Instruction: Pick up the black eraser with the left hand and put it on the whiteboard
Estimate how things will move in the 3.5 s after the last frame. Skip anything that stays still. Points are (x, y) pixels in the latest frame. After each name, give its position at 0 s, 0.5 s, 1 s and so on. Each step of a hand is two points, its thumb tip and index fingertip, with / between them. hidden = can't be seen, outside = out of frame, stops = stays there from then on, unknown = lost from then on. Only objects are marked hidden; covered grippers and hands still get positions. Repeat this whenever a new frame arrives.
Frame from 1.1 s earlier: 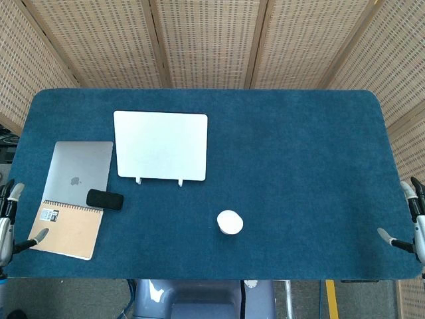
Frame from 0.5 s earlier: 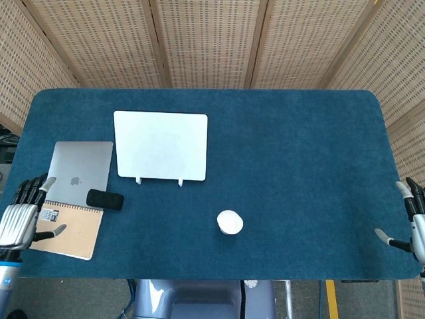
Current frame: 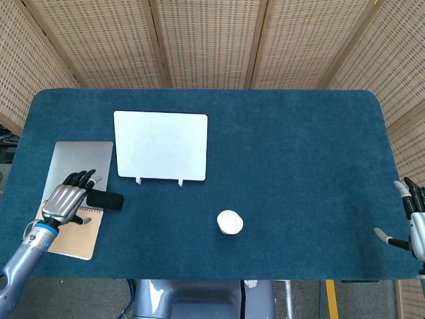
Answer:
black eraser: (105, 200) (105, 200) (105, 200) (107, 193) (119, 165) (134, 144) (135, 139) (136, 138)
left robot hand: (90, 219)/(101, 177) (102, 216)/(111, 183) (107, 212)/(113, 186) (110, 203)/(112, 182) (122, 175)/(121, 156) (138, 154)/(135, 136) (139, 148)/(136, 130) (140, 149)/(137, 118)

